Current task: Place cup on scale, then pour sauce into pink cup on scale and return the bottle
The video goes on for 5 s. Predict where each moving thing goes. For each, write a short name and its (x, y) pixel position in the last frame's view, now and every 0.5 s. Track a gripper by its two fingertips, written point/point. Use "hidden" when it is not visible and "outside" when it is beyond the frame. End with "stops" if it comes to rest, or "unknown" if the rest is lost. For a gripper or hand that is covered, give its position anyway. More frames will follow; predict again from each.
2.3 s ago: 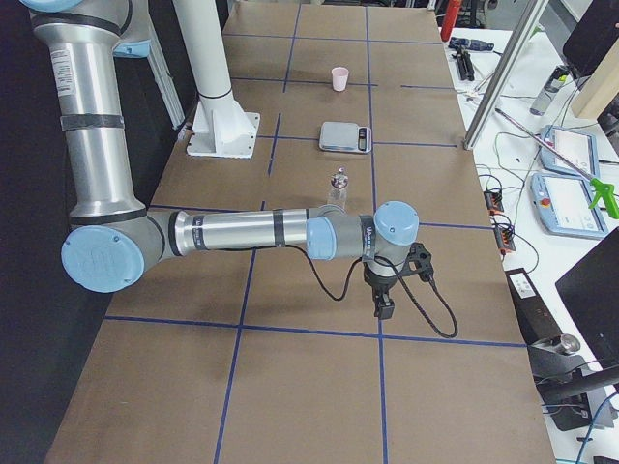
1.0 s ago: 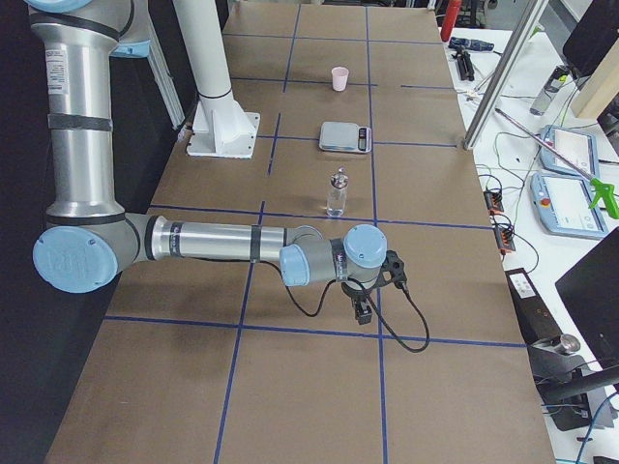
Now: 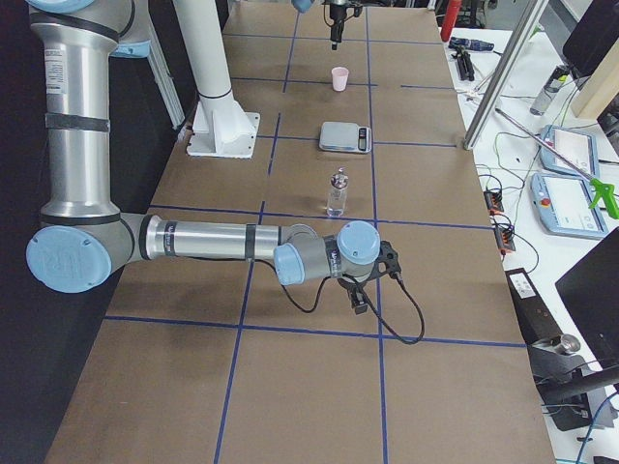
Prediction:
pink cup: (339, 78) (339, 78) (339, 78) (339, 78) (339, 78) (339, 89) (338, 102) (338, 113) (341, 120) stops
robot's left gripper: (339, 46)/(335, 52) (347, 61)/(343, 70) (346, 65)/(343, 74) (344, 70)/(341, 76) (342, 74)/(342, 74) (341, 67)/(341, 68) (334, 84)/(334, 84) (340, 108)/(340, 109) (343, 114)/(343, 114) (345, 118)/(345, 118) (345, 116)/(345, 119)

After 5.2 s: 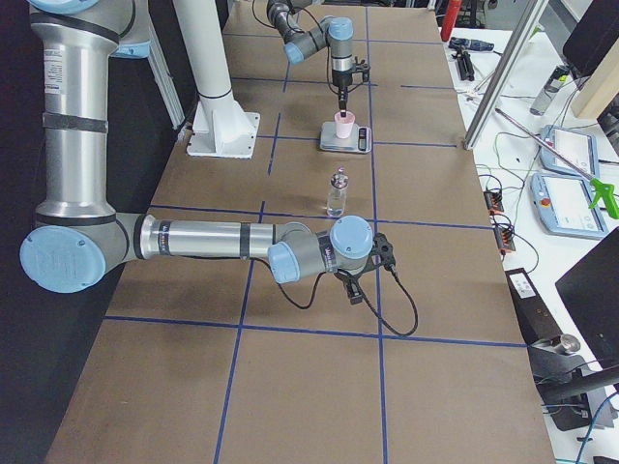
robot's left gripper: (345, 114)/(344, 117) (345, 90)/(344, 94) (353, 79)/(352, 82) (356, 76)/(355, 80) (358, 73)/(358, 77) (365, 66)/(365, 71) (370, 57)/(368, 63) (373, 46)/(371, 52) stops
robot's right gripper: (341, 264)/(352, 294) (345, 240)/(354, 268) (334, 212)/(340, 239) (315, 204)/(321, 229) (307, 190)/(315, 213) (307, 186)/(313, 208) (313, 185)/(317, 207) (317, 186)/(320, 208) (320, 189)/(323, 210) (324, 193)/(326, 213) (325, 192)/(327, 212)

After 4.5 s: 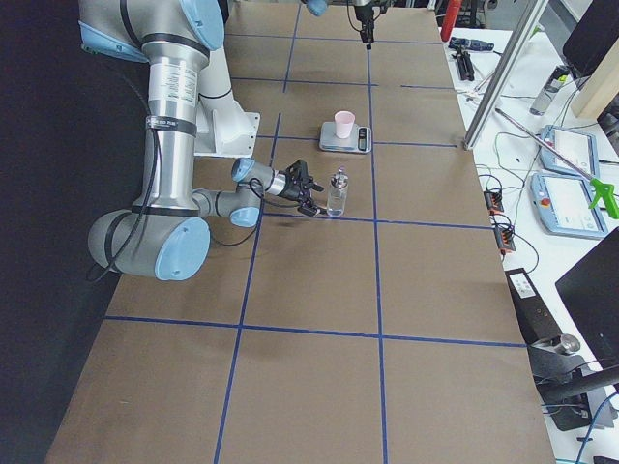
clear glass sauce bottle: (337, 194) (337, 194) (337, 194) (337, 194) (337, 194) (337, 194) (338, 194) (339, 193) (340, 191) (341, 175) (342, 159)
robot's right gripper: (324, 193)/(326, 213) (325, 193)/(327, 212) (327, 191)/(329, 210) (330, 191)/(332, 210) (334, 190)/(336, 209) (337, 188)/(339, 208) (341, 187)/(343, 206) (344, 189)/(345, 205) (348, 190)/(349, 203) (352, 178)/(354, 189) (349, 160)/(352, 167)

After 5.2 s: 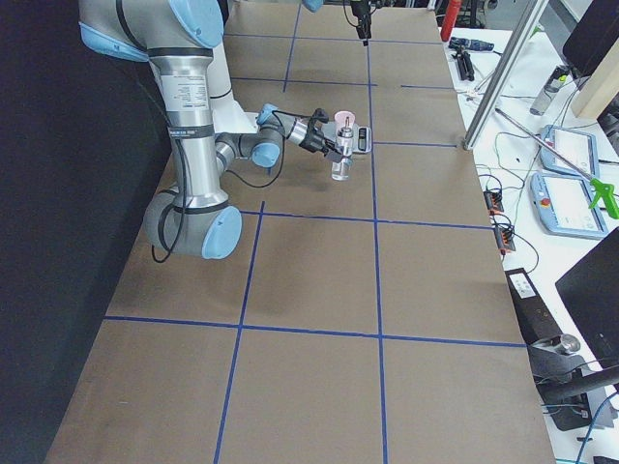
clear glass sauce bottle: (342, 154) (342, 142) (341, 131) (341, 124) (344, 129) (347, 132) (350, 132) stops
robot's right gripper: (349, 152)/(352, 158) (346, 134)/(349, 138) (343, 130)/(347, 130) (345, 134)/(350, 133) (348, 137)/(354, 133) (351, 142)/(357, 135) (354, 141)/(361, 132) stops

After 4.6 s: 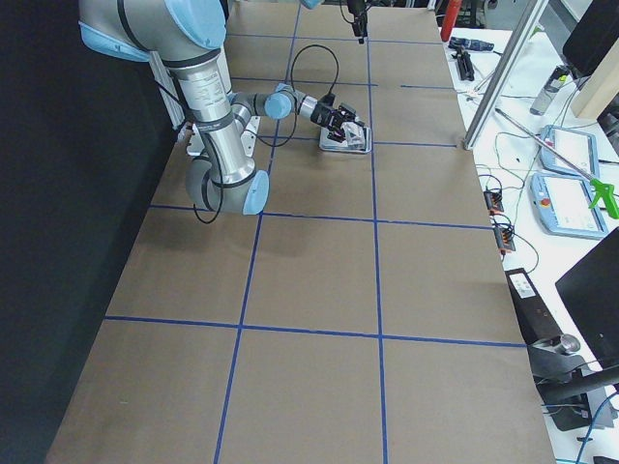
clear glass sauce bottle: (353, 130) (353, 129) (354, 129) (354, 129) (349, 134) (344, 139) (340, 146) (337, 157) (334, 168) (335, 176) (338, 182)
robot's right gripper: (358, 141)/(364, 127) (358, 142)/(364, 129) (358, 143)/(364, 129) (359, 138)/(364, 126) (357, 140)/(362, 132) (352, 145)/(358, 143) (344, 148)/(349, 154) (339, 160)/(344, 169) (339, 168)/(343, 180) (338, 180)/(340, 193) (341, 186)/(343, 199)

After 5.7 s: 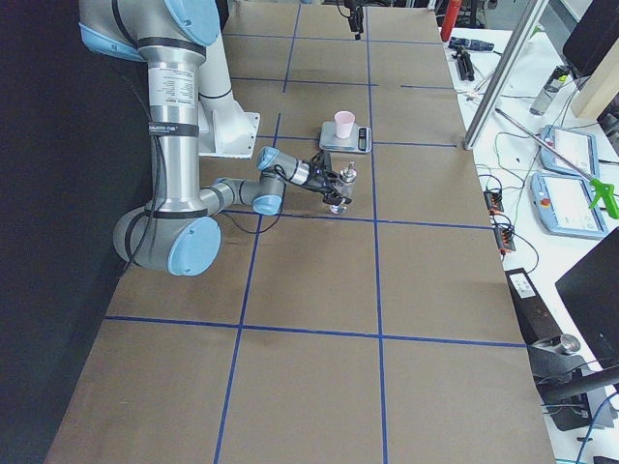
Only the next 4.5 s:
robot's right gripper: (349, 189)/(351, 202) (350, 191)/(351, 204) (349, 192)/(351, 205) (348, 190)/(349, 208) (347, 190)/(349, 209) (346, 187)/(348, 206) (336, 188)/(339, 208) (328, 190)/(330, 209) (316, 203)/(319, 223) (309, 214)/(313, 236)

